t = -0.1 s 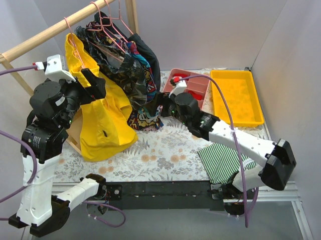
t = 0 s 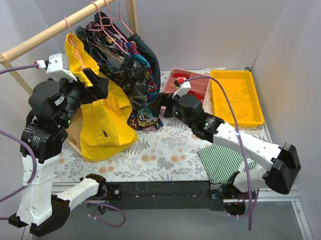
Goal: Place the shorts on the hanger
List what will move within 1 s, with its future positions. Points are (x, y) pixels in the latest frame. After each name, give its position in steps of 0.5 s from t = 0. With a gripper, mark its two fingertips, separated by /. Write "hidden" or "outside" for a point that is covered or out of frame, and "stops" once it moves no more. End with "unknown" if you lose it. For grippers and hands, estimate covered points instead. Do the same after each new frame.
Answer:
robot's left gripper: (85, 83)/(108, 78) (131, 100)/(150, 101) (149, 136)/(167, 138)
robot's right gripper: (149, 105)/(164, 102) (185, 117)/(200, 118) (193, 130)/(208, 132)

